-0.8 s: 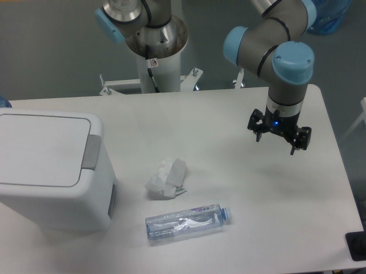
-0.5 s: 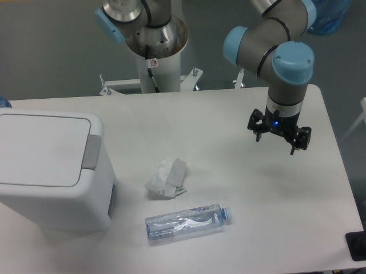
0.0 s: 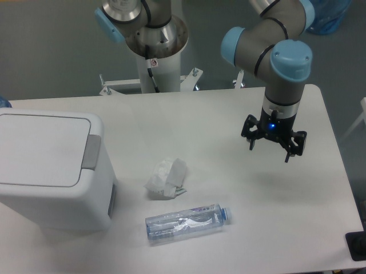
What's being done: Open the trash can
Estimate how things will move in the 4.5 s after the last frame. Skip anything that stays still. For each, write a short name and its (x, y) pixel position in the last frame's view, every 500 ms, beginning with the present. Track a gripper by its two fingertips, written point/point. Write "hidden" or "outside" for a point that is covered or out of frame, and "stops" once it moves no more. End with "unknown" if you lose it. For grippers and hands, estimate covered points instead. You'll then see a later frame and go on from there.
white trash can lid: (42, 150) (42, 150) (42, 150) (42, 150) (42, 150) (42, 150) (35, 147) (18, 139) (2, 132) (2, 132)
gripper: (285, 161)/(253, 148) (277, 168)/(240, 163) (245, 183)/(206, 176) (214, 171)/(171, 158) (155, 170)/(111, 152) (134, 165)/(94, 149) (134, 169)/(94, 154) (134, 168)/(93, 152) (189, 189)/(149, 175) (259, 181)/(223, 173)

